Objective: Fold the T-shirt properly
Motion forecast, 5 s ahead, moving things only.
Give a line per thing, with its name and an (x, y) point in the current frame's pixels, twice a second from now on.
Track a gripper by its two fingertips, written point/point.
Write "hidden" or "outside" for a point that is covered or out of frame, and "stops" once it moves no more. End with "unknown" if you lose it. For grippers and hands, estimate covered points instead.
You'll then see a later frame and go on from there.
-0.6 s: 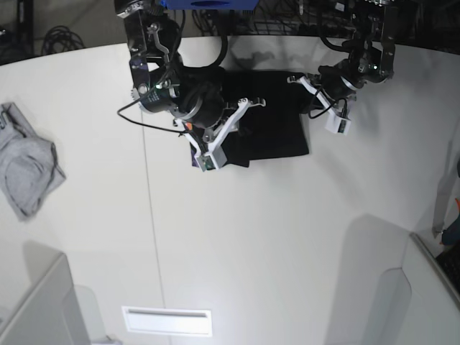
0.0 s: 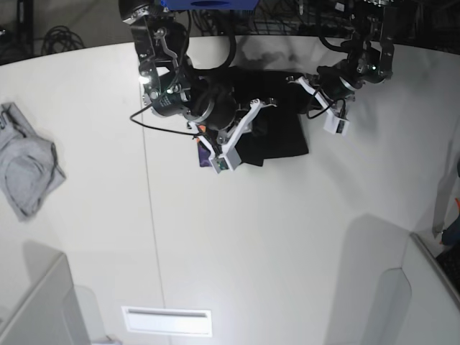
black T-shirt with sun print: (252, 116) (253, 116) (254, 116) (254, 116) (258, 117) (258, 117) (258, 117) (259, 116) (260, 115) (260, 115) (264, 110)
robot's left gripper: (293, 110)/(293, 110) (295, 110)/(295, 110) (338, 100)/(338, 100) (378, 98)/(378, 98) (382, 102)/(382, 102) (396, 102)/(395, 102) (398, 101)/(397, 101) (394, 106)/(394, 106) (359, 125)/(337, 126) (313, 130)/(294, 137) (294, 125)/(290, 124)
robot's right gripper: (263, 136)/(259, 137) (273, 136)/(269, 137) (272, 140)/(268, 141) (277, 139)/(262, 141) (318, 121)/(291, 135) (223, 149)/(223, 149) (252, 104)/(252, 104) (299, 85)/(298, 86) (227, 123)/(226, 123) (226, 120)/(226, 120) (183, 132)/(183, 132)

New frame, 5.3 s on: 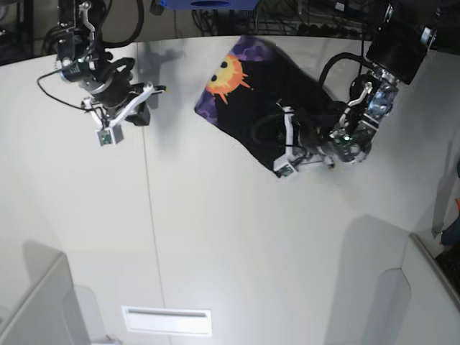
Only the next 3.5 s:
black T-shirt with sun print: (267, 105) (241, 113) (224, 103) (227, 114) (227, 117) (227, 120) stops
robot's left gripper: (285, 134)/(281, 130) (241, 152)/(239, 147) (213, 144)/(213, 138) (210, 146)/(212, 140) (211, 146)/(213, 140) (204, 198)/(207, 162) (316, 192)/(316, 192) (350, 15)/(349, 14)
robot's right gripper: (146, 128)/(146, 128) (98, 116)/(98, 116) (91, 114)/(91, 114) (91, 114)/(91, 114) (91, 115)/(91, 114) (93, 114)/(93, 114) (80, 91)/(80, 90) (105, 1)/(105, 1)

